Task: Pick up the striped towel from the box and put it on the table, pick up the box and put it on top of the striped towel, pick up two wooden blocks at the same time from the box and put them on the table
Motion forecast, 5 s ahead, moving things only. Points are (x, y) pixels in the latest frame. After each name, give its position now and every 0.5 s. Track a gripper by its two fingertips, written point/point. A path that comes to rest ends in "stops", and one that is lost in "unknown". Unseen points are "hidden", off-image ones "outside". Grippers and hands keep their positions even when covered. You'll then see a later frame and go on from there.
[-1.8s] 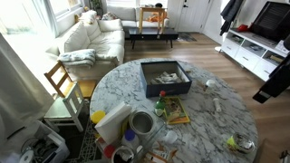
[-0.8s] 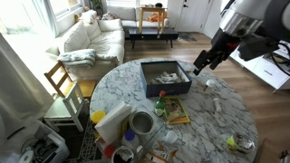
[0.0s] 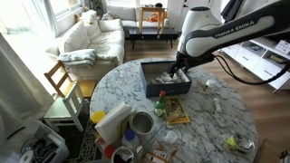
striped towel: (166, 79) (166, 79) (166, 79) (166, 79) (166, 80) (165, 79) (164, 78) (164, 77) (165, 76) (166, 74) (165, 73)
gripper: (184, 73)/(172, 77) (183, 72)/(171, 76) (179, 74)/(167, 77) (176, 78)/(165, 81) (171, 81)/(161, 84) (168, 81)/(162, 83) (165, 78)/(163, 79) (166, 75)/(165, 75) (167, 71)/(166, 71) (168, 67)/(167, 67) (167, 67)/(166, 67)

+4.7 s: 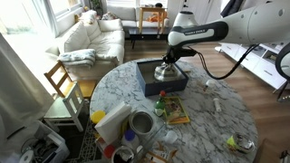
striped towel: (166, 73) (164, 72) (163, 66) (164, 59) (178, 51) (193, 46) (204, 66) (210, 89) (208, 108) (197, 113) (192, 115)
gripper: (169, 67)/(168, 67) (166, 64)/(165, 64) (166, 50)/(165, 50) (168, 39)/(167, 39) (185, 27)/(184, 27) (201, 19)/(200, 19) (211, 41)/(211, 41) (219, 64)/(219, 64) (209, 90)/(209, 90) (190, 96)/(189, 96) (191, 87)/(185, 90)

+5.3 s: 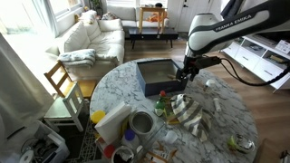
dark blue box: (162, 77) (162, 77) (162, 77) (160, 76) (158, 74) (160, 73) (167, 75) (173, 77) (179, 82) (184, 88) (188, 94)
wooden block: (172, 76) (172, 76) (172, 76) (170, 74) (167, 71) (168, 70) (173, 73) (177, 76) (181, 79) (184, 83) (187, 88)
wooden block: (171, 77) (171, 77) (171, 77) (169, 75) (166, 72) (165, 70) hidden hidden hidden (184, 85) (187, 91)
gripper: (191, 81)/(181, 85) (185, 81)/(173, 81) (183, 81)/(171, 77) (181, 81)/(175, 78) (179, 76)/(178, 76) (183, 70)/(183, 69) (192, 70)/(192, 70) (197, 73)/(197, 73) (208, 76)/(207, 76) (214, 80)/(214, 79) (222, 87)/(221, 87)

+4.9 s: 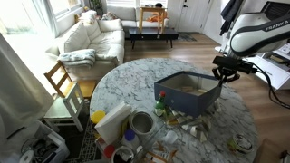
dark blue box: (188, 93) (191, 98) (194, 101) stops
wooden block: (187, 88) (190, 91) (191, 92) stops
wooden block: (187, 90) (190, 93) (191, 95) stops
wooden block: (203, 92) (207, 96) (209, 100) stops
gripper: (220, 86)/(220, 86) (228, 94)/(228, 94) (233, 99)/(227, 98) (238, 94)/(221, 94) (222, 84)/(204, 82) (220, 83)/(203, 82) (217, 80)/(202, 80) (210, 79)/(199, 82) (204, 76)/(196, 80) (197, 80)/(194, 86) (194, 87)/(196, 95)

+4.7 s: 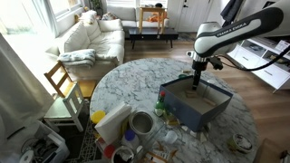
gripper: (196, 82)/(195, 89) (193, 89)/(197, 96) (193, 88)/(196, 95) (190, 87)/(194, 95) (190, 90)/(194, 98) (190, 92)/(194, 99) (191, 93)/(193, 97) (189, 87)/(193, 96) (189, 89)/(193, 98) (189, 90)/(194, 99) (192, 94)/(198, 102)

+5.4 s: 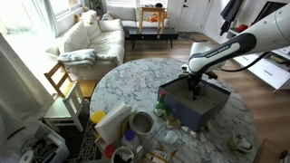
wooden block: (189, 95) (188, 95) (188, 95) (188, 91) (187, 85) (189, 84) (197, 103) (205, 133) (205, 155) (196, 158) (193, 158)
wooden block: (188, 97) (188, 97) (188, 97) (187, 92) (187, 88) (188, 87) (196, 107) (205, 138) (205, 160) (195, 161) (193, 161)
gripper: (190, 91)/(195, 99) (192, 92)/(192, 100) (192, 95)/(191, 99) (191, 91)/(191, 96) (190, 84)/(191, 90) (191, 82)/(194, 89) (197, 100)/(202, 109) (216, 138)/(227, 151) (200, 148)/(207, 161) (200, 161)/outside (199, 160)/outside

